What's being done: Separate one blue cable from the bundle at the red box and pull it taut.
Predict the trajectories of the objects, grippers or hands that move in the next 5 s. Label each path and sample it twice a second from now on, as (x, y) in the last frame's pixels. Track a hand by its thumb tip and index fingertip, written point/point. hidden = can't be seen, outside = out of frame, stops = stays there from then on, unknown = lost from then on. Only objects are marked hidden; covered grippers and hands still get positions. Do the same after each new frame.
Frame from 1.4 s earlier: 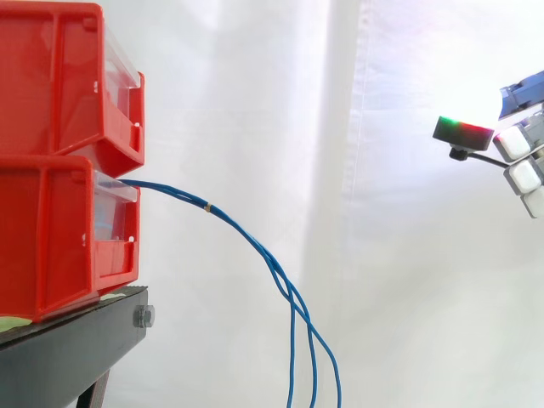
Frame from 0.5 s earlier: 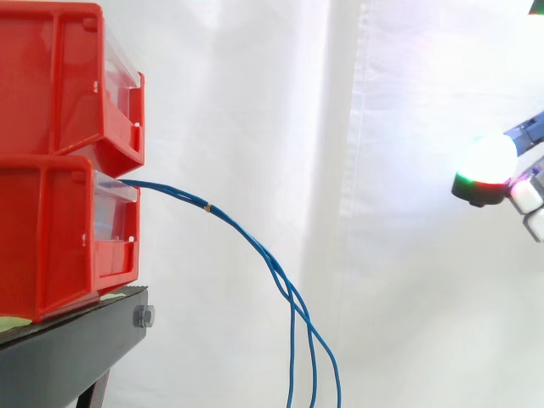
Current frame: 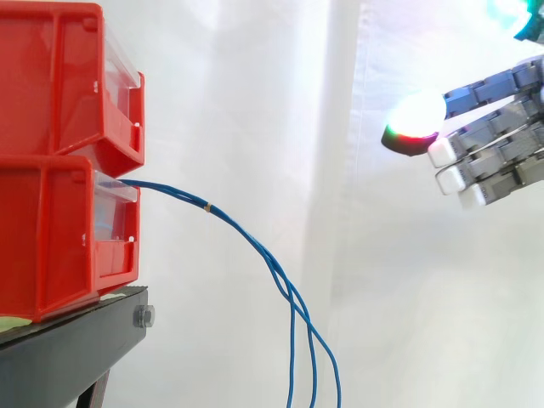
blue cable bundle: (267, 258) (267, 258) (267, 258) (267, 258) (269, 258) (269, 258) (270, 257) (282, 251) (291, 247) (296, 245) (301, 239)
blue cable: (264, 261) (264, 261) (264, 261) (265, 261) (266, 261) (266, 261) (267, 260) (277, 255) (283, 251) (287, 249) (290, 243)
five-fingered robot hand: (502, 13)/(408, 112) (421, 73)/(334, 169) (341, 134)/(261, 225) (288, 174)/(209, 263) (276, 185)/(190, 274) (266, 188)/(182, 269) (261, 182)/(191, 244) (257, 178)/(200, 227) (253, 176)/(207, 218) (249, 174)/(210, 212) (245, 168)/(211, 199)

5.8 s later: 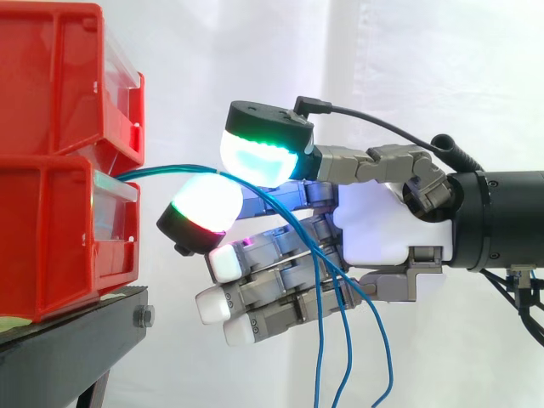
blue cable bundle: (301, 237) (303, 235) (299, 231) (307, 224) (323, 218) (321, 219) (321, 219) (341, 210) stops
blue cable: (286, 241) (295, 241) (291, 236) (298, 231) (313, 226) (311, 225) (315, 223) (334, 215) (341, 211) (338, 212) (336, 213)
five-fingered robot hand: (244, 166)/(208, 195) (247, 163)/(211, 198) (244, 162)/(212, 191) (247, 151)/(218, 183) (254, 137)/(227, 178) (256, 141)/(234, 176) (270, 153)/(246, 174) (298, 156)/(271, 169) (286, 133)/(277, 168) (283, 133)/(278, 169) (285, 137)/(277, 170)

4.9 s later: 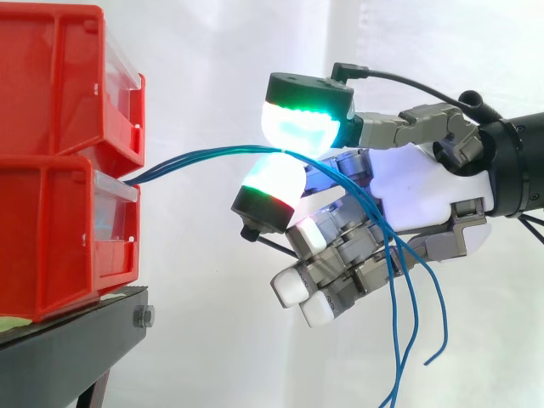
five-fingered robot hand: (285, 139)/(278, 170) (288, 132)/(276, 170) (290, 127)/(274, 170) (286, 129)/(273, 167) (281, 131)/(272, 165) (278, 132)/(272, 162) (281, 128)/(271, 158) (284, 127)/(271, 157) (286, 127)/(272, 157) (284, 124)/(272, 157) (282, 119)/(271, 157)

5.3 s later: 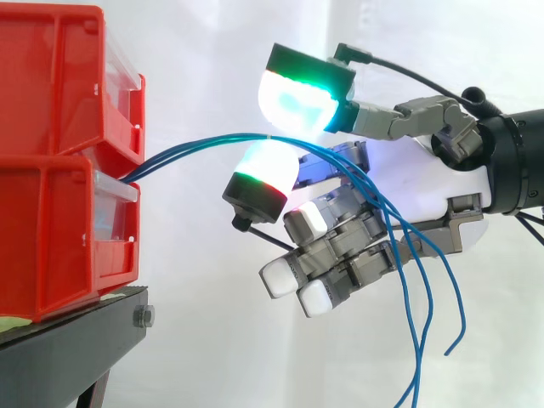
blue cable bundle: (350, 196) (343, 203) (348, 203) (351, 202) (359, 196) (354, 198) (339, 198) (346, 178) stops
blue cable: (343, 202) (332, 207) (336, 205) (340, 204) (351, 201) (345, 202) (330, 204) (352, 197) (356, 197) (352, 199) (348, 200)
five-fingered robot hand: (280, 116)/(271, 157) (284, 133)/(275, 160) (287, 130)/(277, 159) (289, 127)/(281, 158) (281, 116)/(281, 157) (291, 110)/(282, 157) (303, 137)/(282, 157) (301, 133)/(283, 157) (300, 131)/(284, 158) (294, 126)/(283, 157) (288, 122)/(282, 156)

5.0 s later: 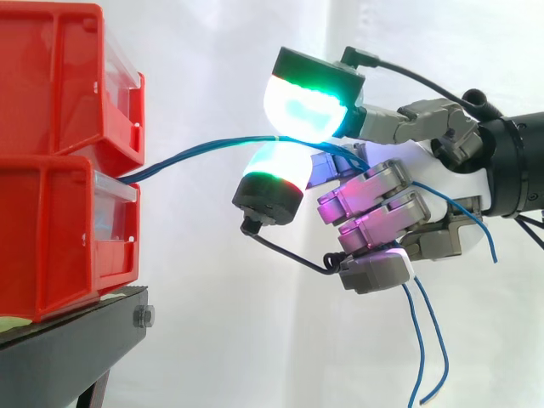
blue cable bundle: (348, 178) (344, 175) (338, 172) (336, 171) (326, 184) (316, 196) (317, 201) (322, 202) (321, 206) stops
blue cable: (348, 200) (341, 199) (339, 196) (334, 196) (321, 209) (309, 222) (317, 221) (331, 216) stops
five-fingered robot hand: (288, 122)/(282, 156) (278, 114)/(282, 152) (273, 101)/(275, 149) (269, 120)/(271, 148) (275, 117)/(260, 160) (282, 115)/(248, 172) (277, 113)/(245, 175) (268, 120)/(247, 175) (271, 142)/(250, 177) (280, 150)/(252, 176) (276, 143)/(253, 175)

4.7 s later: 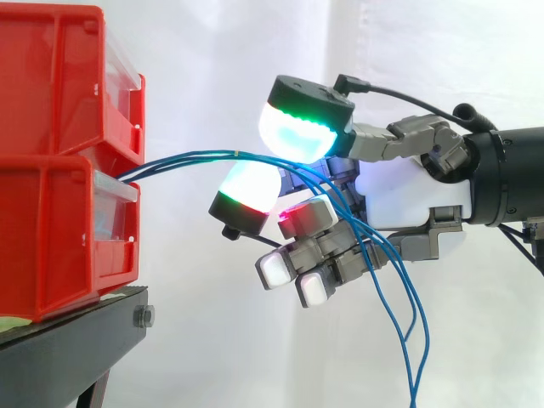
blue cable bundle: (322, 208) (322, 207) (318, 209) (331, 210) (332, 206) (327, 206) (332, 204) (335, 204) (326, 208) (323, 203) (314, 208)
blue cable: (329, 216) (329, 216) (322, 217) (321, 217) (337, 213) (332, 213) (337, 211) (338, 212) (315, 223) (290, 242) (283, 242)
five-fingered robot hand: (282, 144)/(253, 176) (274, 144)/(254, 175) (277, 152)/(257, 175) (289, 154)/(261, 173) (276, 130)/(261, 172) (275, 142)/(267, 171) (277, 133)/(267, 170) (280, 132)/(266, 169) (289, 155)/(259, 167) (284, 137)/(256, 168) (278, 145)/(258, 170)

